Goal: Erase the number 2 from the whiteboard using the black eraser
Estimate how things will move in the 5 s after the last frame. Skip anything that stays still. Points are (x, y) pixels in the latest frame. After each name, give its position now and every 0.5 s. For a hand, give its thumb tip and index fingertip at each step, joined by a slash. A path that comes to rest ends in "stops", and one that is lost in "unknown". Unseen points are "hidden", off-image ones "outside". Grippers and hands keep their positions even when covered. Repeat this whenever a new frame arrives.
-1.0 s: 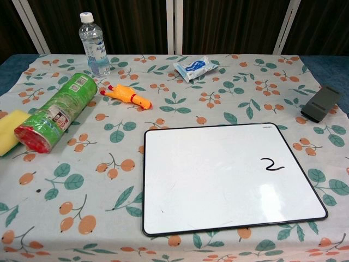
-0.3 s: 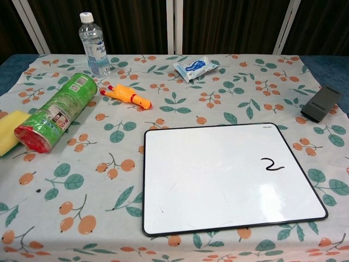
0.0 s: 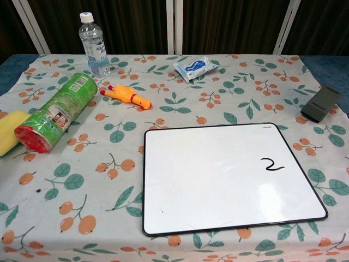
black eraser: (321, 104) (321, 104) (320, 103) (320, 103) (321, 104) (314, 106) (292, 115) (283, 142) (272, 153) (275, 168) (282, 178)
five-fingered robot hand: outside (348, 104)/(322, 67) (326, 110)/(304, 76) (324, 113)/(303, 92) (324, 114)/(307, 99) (318, 116)/(300, 101) (299, 126)/(277, 109) (292, 153)/(266, 137) (280, 165)/(255, 149) (284, 180)/(257, 163) (293, 190)/(263, 172)

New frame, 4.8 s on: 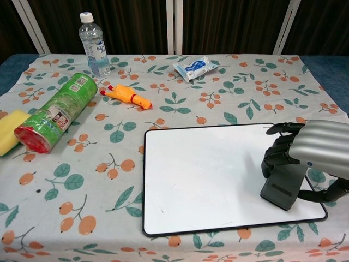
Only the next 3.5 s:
black eraser: (286, 182) (278, 171) (263, 139) (268, 163) (282, 165) (313, 126) (326, 110) (323, 114)
five-fingered robot hand: (298, 194)/(267, 176) (286, 184)/(258, 166) (267, 151)/(245, 135) (275, 176)/(250, 159) (289, 179)/(261, 160) (317, 139)/(294, 121) (324, 122)/(308, 104) outside

